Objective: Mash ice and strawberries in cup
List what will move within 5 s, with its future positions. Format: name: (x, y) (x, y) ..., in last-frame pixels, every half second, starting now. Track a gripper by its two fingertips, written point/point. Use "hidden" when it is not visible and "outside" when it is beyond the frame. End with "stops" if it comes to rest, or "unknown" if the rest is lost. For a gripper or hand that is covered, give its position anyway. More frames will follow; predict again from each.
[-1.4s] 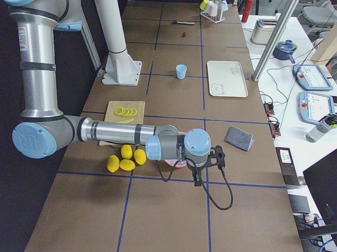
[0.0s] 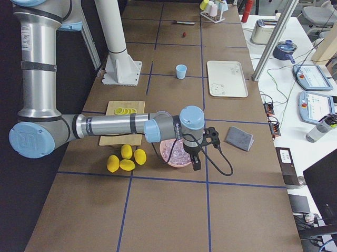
robot's right gripper: (192, 152)/(197, 170) (180, 145)/(185, 160) (177, 146)/(181, 155) (174, 145)/(179, 154) (176, 146)/(180, 155) (175, 148)/(179, 156) (174, 150)/(178, 158) stops

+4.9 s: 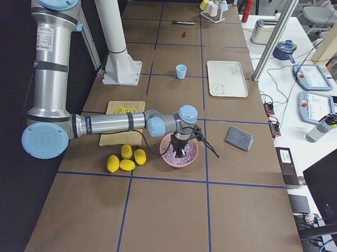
clear ice cube: (181, 156) (185, 142) (189, 127) (194, 112) (190, 86) (185, 65) (182, 66) (182, 66) (181, 66) (181, 66) hidden
robot's right gripper: (174, 152)/(177, 157) (174, 150)/(176, 153) (175, 138)/(177, 141) (189, 112)/(190, 115) (191, 77)/(191, 80) (184, 63)/(184, 65) (182, 63)/(182, 65) (181, 64)/(181, 65) (181, 63)/(181, 65) stops

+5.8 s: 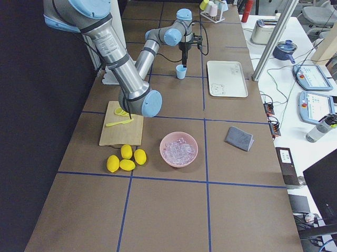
robot's right gripper: (185, 57)/(184, 66) (182, 69)/(182, 80) (176, 97)/(178, 110) (170, 122)/(172, 136) (172, 131)/(174, 146) (170, 137)/(172, 150) (171, 140)/(173, 151) (171, 142)/(173, 151) stops

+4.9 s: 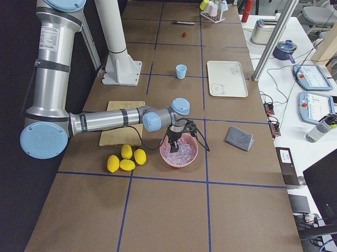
clear ice cube: (174, 152) (175, 149) (176, 147) (182, 132) (187, 113) (183, 95) (180, 76) (178, 66) (179, 67) (179, 67) hidden
robot's right gripper: (170, 143)/(172, 152) (170, 143)/(172, 152) (171, 145)/(172, 148) (175, 136)/(176, 139) (188, 111)/(189, 114) (187, 75)/(187, 77) (179, 64)/(179, 66) (178, 65)/(178, 67) (179, 65)/(179, 66) (179, 64)/(179, 67) (180, 61)/(179, 68)

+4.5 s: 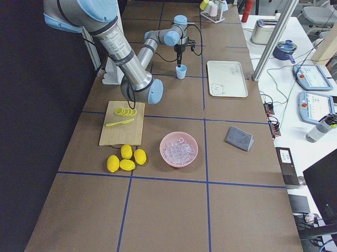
robot's right gripper: (179, 64)/(179, 67) (180, 61)/(179, 68) (183, 58)/(183, 66) (183, 66)/(183, 76) (180, 95)/(181, 107) (179, 121)/(182, 135) (178, 137)/(180, 150) (181, 140)/(184, 154) (181, 142)/(183, 154) (181, 144)/(183, 154) (180, 145)/(182, 154)

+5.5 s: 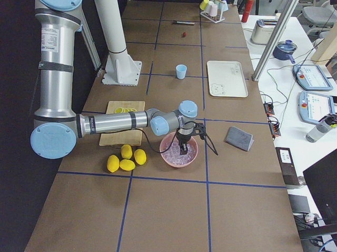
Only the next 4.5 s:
clear ice cube: (184, 154) (183, 151) (184, 136) (185, 109) (187, 81) (185, 66) (181, 65) (180, 66) stops
robot's right gripper: (180, 145)/(182, 154) (180, 148)/(180, 152) (181, 138)/(182, 142) (187, 110)/(188, 113) (189, 76)/(189, 79) (182, 62)/(182, 64) (180, 63)/(180, 65) (178, 65)/(178, 66) (178, 64)/(178, 66) (178, 60)/(178, 67)

